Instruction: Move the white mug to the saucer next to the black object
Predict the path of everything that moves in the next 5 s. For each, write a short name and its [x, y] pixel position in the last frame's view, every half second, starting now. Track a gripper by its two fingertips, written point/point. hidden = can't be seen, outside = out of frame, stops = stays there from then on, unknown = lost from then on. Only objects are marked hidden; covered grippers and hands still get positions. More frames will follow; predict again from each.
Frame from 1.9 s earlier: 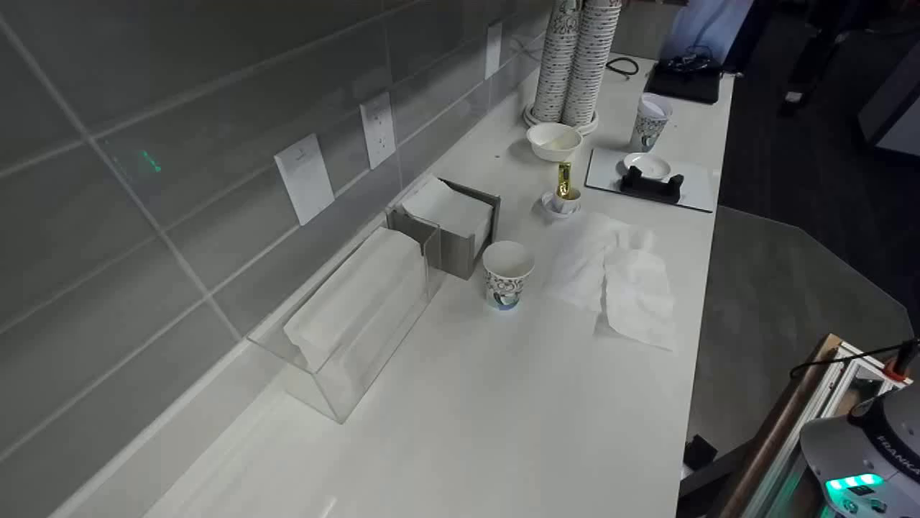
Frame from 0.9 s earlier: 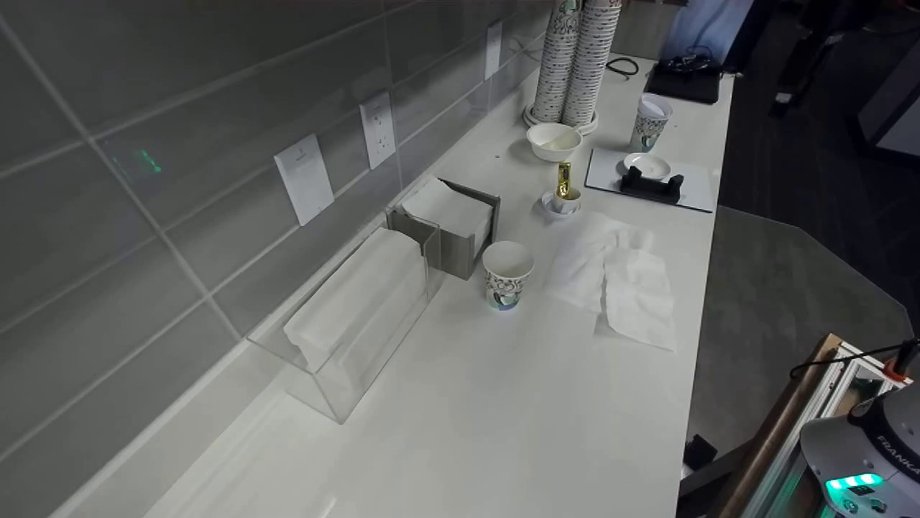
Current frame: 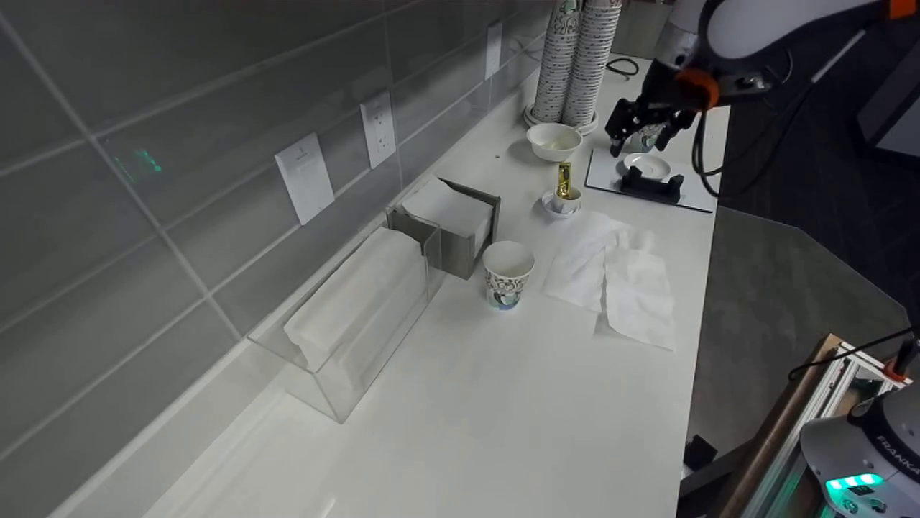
gripper: [658, 147]/[616, 153] [642, 165]/[598, 169] [644, 163]/[600, 167] [643, 163]/[598, 166] [598, 185]/[555, 183] [583, 202]/[542, 197] [588, 203]/[550, 198] [576, 207]/[559, 204] [581, 208]/[554, 204] [573, 211]/[560, 209] [568, 209]/[564, 209]

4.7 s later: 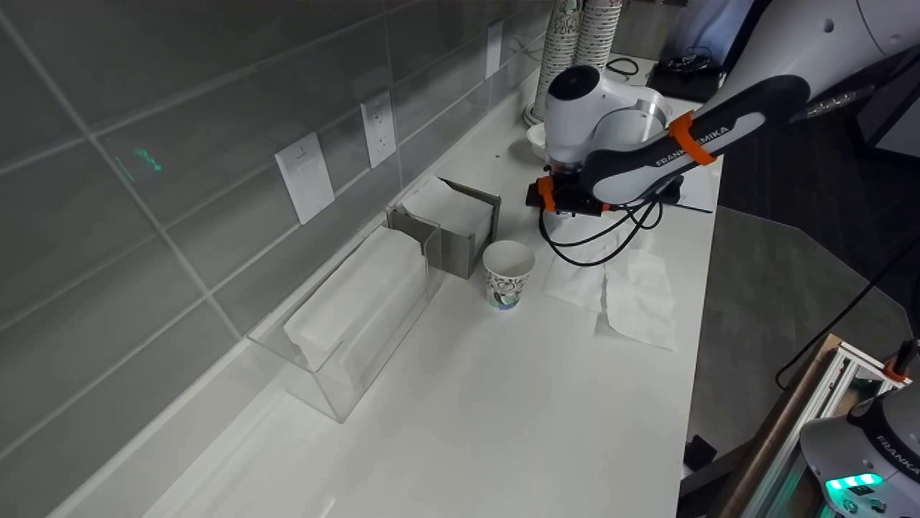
small white mug holding a yellow packet: hidden hidden hidden hidden hidden [645, 138] [649, 141] [650, 150] [651, 160] stops
gripper: [573, 212]/[559, 210] [568, 207]/[564, 206] [582, 177]/[578, 176] [627, 145]/[622, 143] [645, 136]/[641, 134] [643, 138]/[640, 135] [637, 144]/[634, 141] [637, 153]/[634, 151] [640, 161]/[638, 158] stops

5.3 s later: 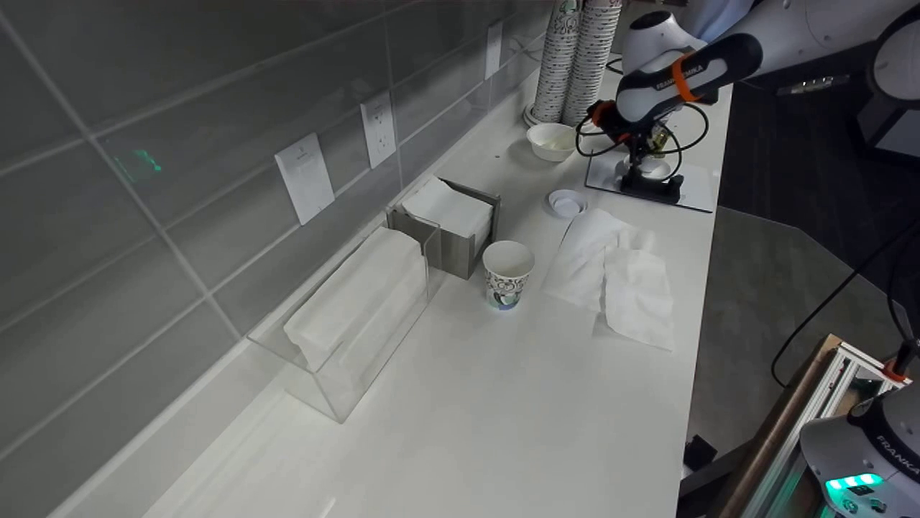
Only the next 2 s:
gripper: [637, 163]/[635, 161] [638, 162]/[628, 151] [630, 156]/[605, 139] [648, 147]/[611, 135] [668, 151]/[625, 148]

